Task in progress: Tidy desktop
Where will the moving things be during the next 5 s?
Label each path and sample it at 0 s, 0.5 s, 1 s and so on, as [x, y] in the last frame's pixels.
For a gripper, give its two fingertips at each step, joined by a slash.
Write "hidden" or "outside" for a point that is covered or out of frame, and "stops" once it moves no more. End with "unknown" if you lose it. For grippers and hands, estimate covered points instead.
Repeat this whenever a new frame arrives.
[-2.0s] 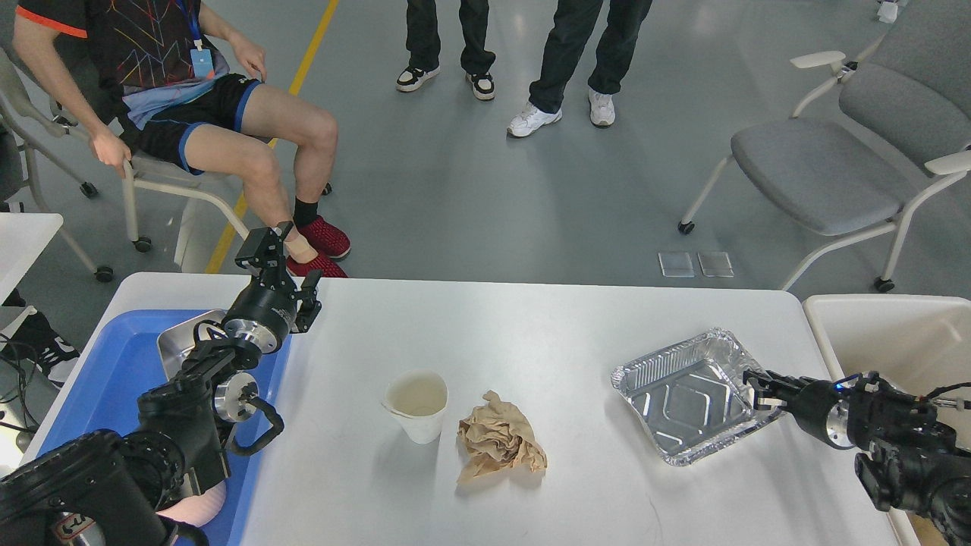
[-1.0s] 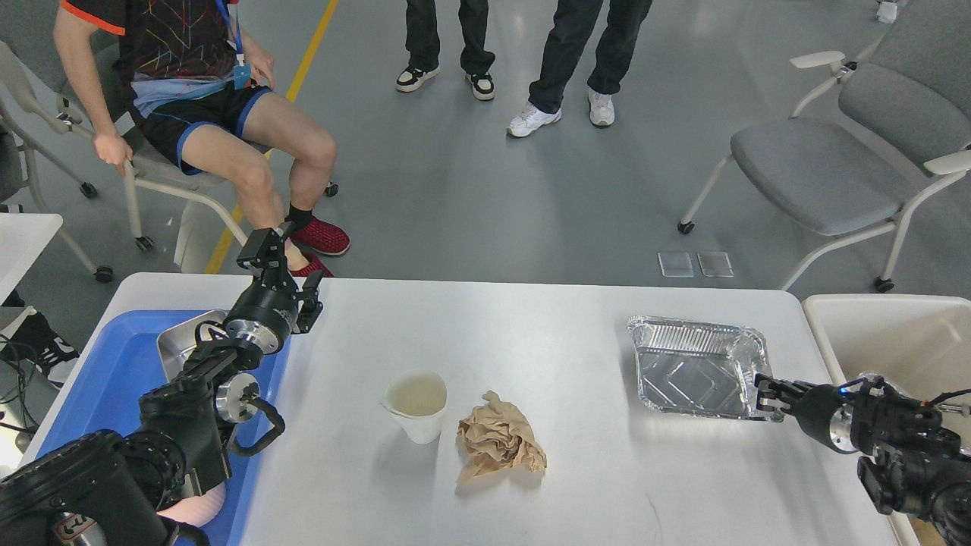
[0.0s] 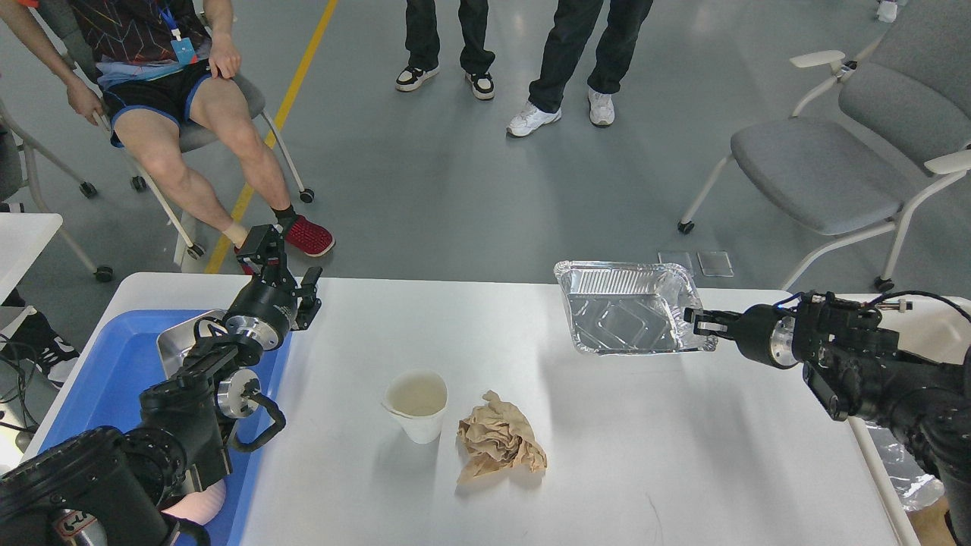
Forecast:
aluminum foil tray: [631, 308] [647, 301] [670, 289] [648, 283] [626, 289] [611, 297] [583, 289] [573, 288] [565, 288] [555, 283] [545, 278]
robot's left gripper: [289, 221]/[315, 265] [286, 221]/[312, 265] [288, 221]/[313, 266] [288, 217]/[313, 262] [293, 210]/[317, 255] [295, 212]/[318, 257] [300, 210]/[323, 254] [307, 209]/[328, 254] [368, 212]/[357, 255] [227, 217]/[196, 252] [163, 281]/[124, 299]
robot's right gripper: [681, 312]/[681, 312] [738, 318]/[738, 318] [719, 301]/[719, 301] [675, 294]/[675, 294] [670, 297]/[670, 297] [657, 308]/[657, 308] [621, 298]/[621, 298] [623, 297]/[623, 297] [614, 296]/[614, 296] [605, 290]/[605, 290] [596, 285]/[596, 285]

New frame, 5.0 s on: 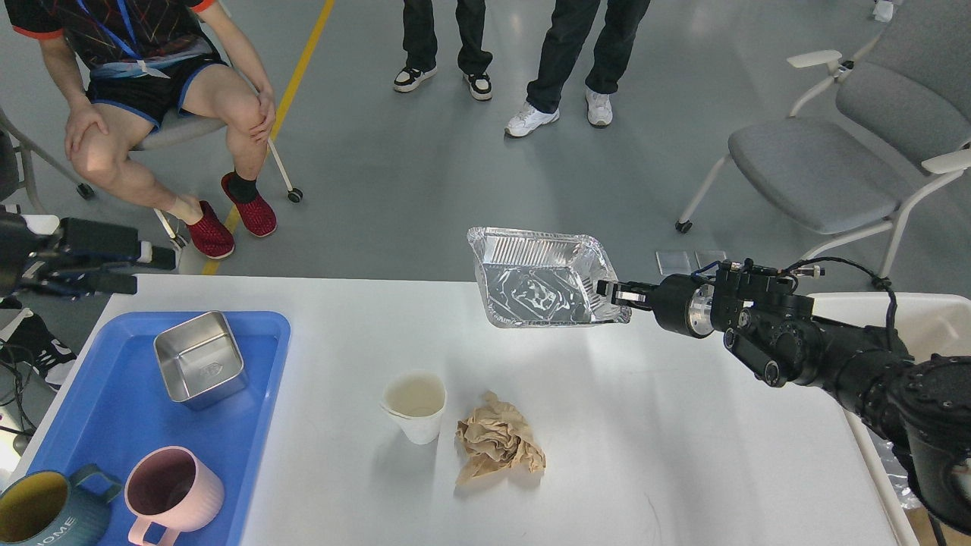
aluminum foil tray: [545, 278] [543, 277] [531, 273] [529, 272] [527, 272] [524, 274] [520, 274] [523, 272] [526, 271] stops
white paper cup: [417, 406] [417, 406] [417, 406] [417, 406] [417, 406] [410, 411] [397, 420] [384, 425] [373, 412] [360, 395] [330, 325]
robot's left gripper: [175, 267]/[137, 287] [141, 286]/[97, 296] [293, 347]/[257, 342] [377, 391]/[342, 383] [397, 394]/[369, 388] [396, 402]/[374, 397] [391, 400]/[381, 397] [382, 411]/[382, 411] [378, 406]/[377, 406] [359, 384]/[359, 384] [337, 318]/[336, 318]
robot's right gripper: [596, 285]/[596, 285] [595, 284]/[595, 284] [580, 278]/[580, 278] [578, 275]/[578, 275] [578, 277]/[578, 277] [575, 280]/[575, 280] [573, 280]/[573, 280] [575, 278]/[575, 278] [577, 277]/[577, 277] stops

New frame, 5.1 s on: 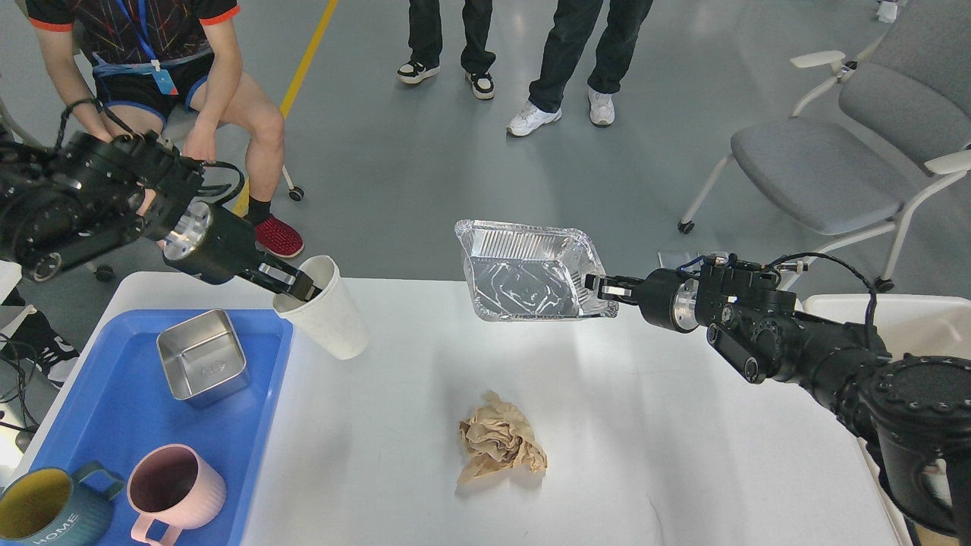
aluminum foil tray: [532, 271] [537, 267] [528, 267] [510, 267] stops
white paper cup: [323, 309] [269, 200] [316, 177] [441, 162] [502, 213] [506, 231] [521, 248] [531, 271] stops
robot's left gripper: [325, 297]/[324, 297] [269, 184]/[268, 184] [303, 173]/[302, 173] [453, 154]/[453, 153] [500, 213]/[499, 212] [499, 220]/[495, 219] [518, 219]/[473, 211] [492, 218]/[448, 215] [437, 122]/[390, 129] [180, 30]/[135, 57] [86, 125]/[42, 146]
robot's right gripper: [584, 279]/[584, 279] [588, 275]/[588, 275] [582, 276]/[582, 276] [562, 274]/[562, 274] [563, 268]/[563, 268] stops

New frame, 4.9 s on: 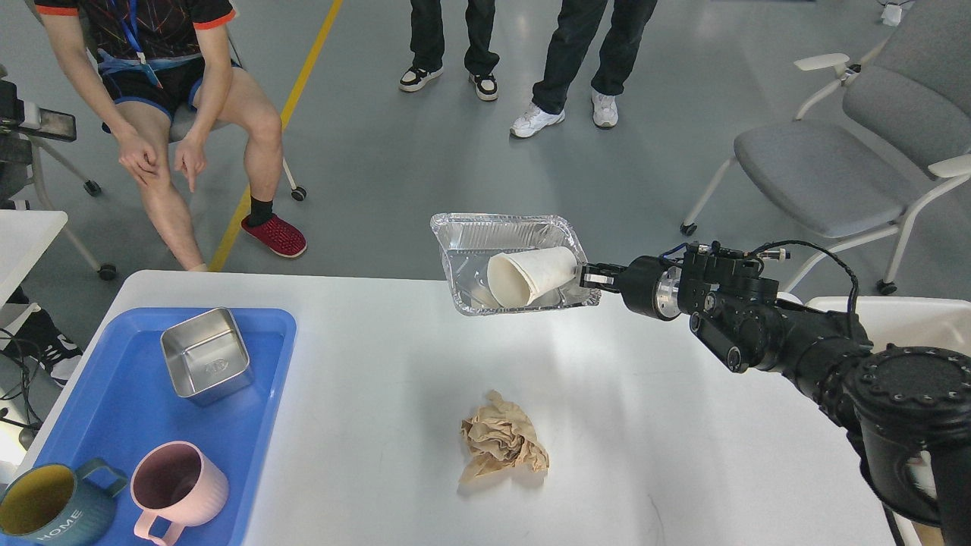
crumpled brown paper: [501, 440] [501, 440] [501, 440] [501, 440] [501, 440] [501, 440] [501, 440] [502, 439] [502, 423] [489, 425] [419, 390]
robot's left gripper: [82, 126]/[39, 147] [158, 156]/[110, 172] [425, 302]/[383, 291] [465, 387]/[427, 368] [493, 422]/[454, 402] [502, 441]/[463, 420] [492, 448]/[472, 435] [481, 444]/[481, 444] [485, 422]/[485, 422] [472, 424]/[472, 424] [399, 388]/[399, 388]

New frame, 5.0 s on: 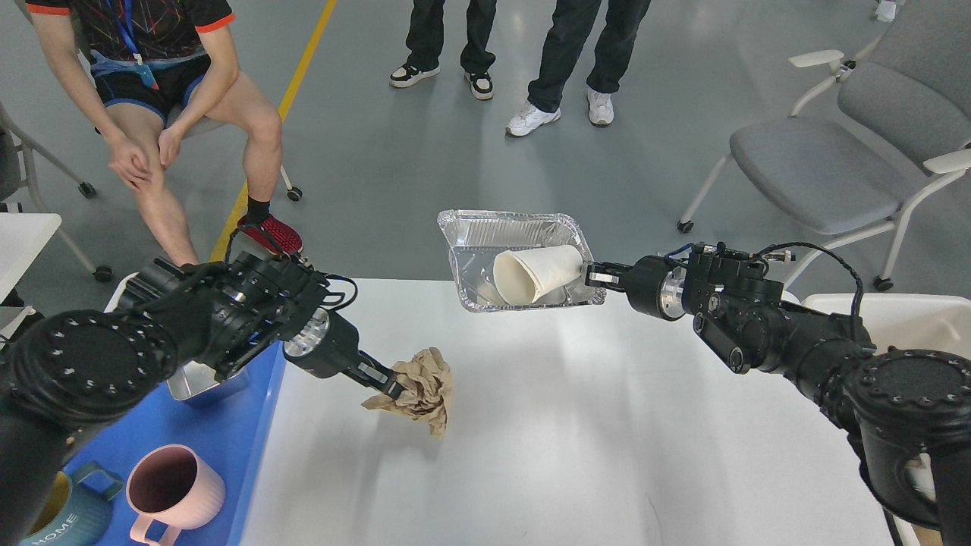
crumpled brown paper: [416, 388] [345, 328] [337, 273] [338, 208] [355, 162] [412, 150] [463, 156] [492, 187] [499, 203] [505, 215] [508, 215]
robot's left gripper: [392, 384]/[392, 384] [326, 328]/[326, 328] [309, 289]/[309, 289] [316, 211]/[316, 211] [336, 154]/[336, 154] [391, 144]/[391, 144] [458, 147]/[458, 147] [485, 194]/[485, 194] [482, 204]/[468, 197] [487, 210]/[453, 194] [494, 181]/[458, 167]

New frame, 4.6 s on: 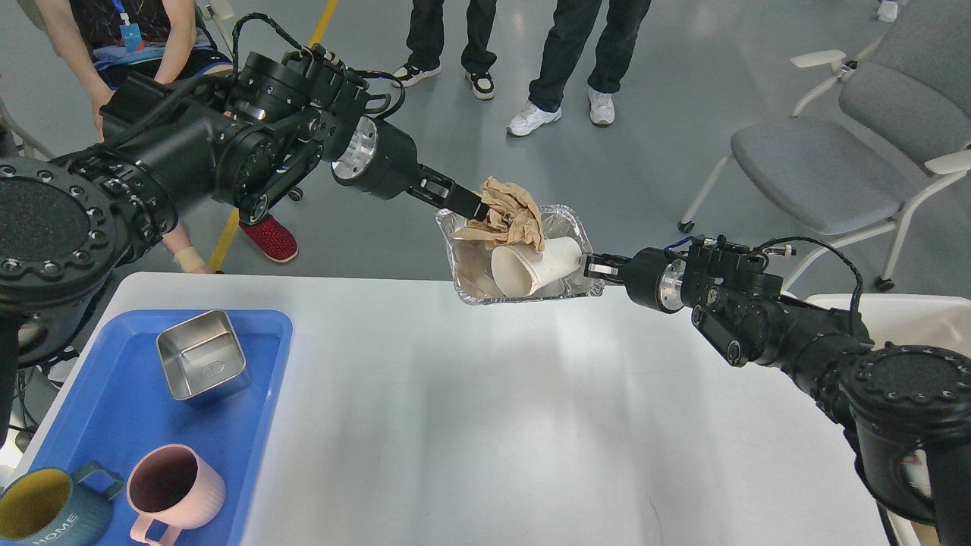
aluminum foil tray: [519, 255] [522, 255] [526, 254] [543, 254] [692, 273] [842, 291] [912, 377] [913, 430] [903, 435] [903, 435] hidden
white paper cup: [536, 265] [540, 266] [544, 267] [558, 267] [697, 287] [837, 306] [919, 384] [941, 426] hidden hidden hidden
crumpled brown paper: [505, 215] [509, 215] [513, 215] [533, 214] [706, 248] [880, 282] [952, 363] [959, 406] hidden hidden hidden
robot's left gripper: [488, 207]/[454, 191] [490, 159]/[453, 148] [400, 80]/[367, 97] [269, 116]/[283, 155] [277, 123]/[299, 160] [278, 129]/[300, 166] [285, 130]/[307, 167] [290, 127]/[312, 165] [281, 124]/[304, 163] [262, 129]/[290, 167] [239, 148]/[272, 184]
robot's right gripper: [571, 256]/[571, 256] [578, 257]/[578, 257] [578, 259]/[578, 259] [594, 266]/[594, 266] [698, 276]/[699, 276] [881, 325]/[882, 327] [968, 424]/[969, 428] outside outside [907, 237]/[866, 284] [787, 197]/[740, 238]

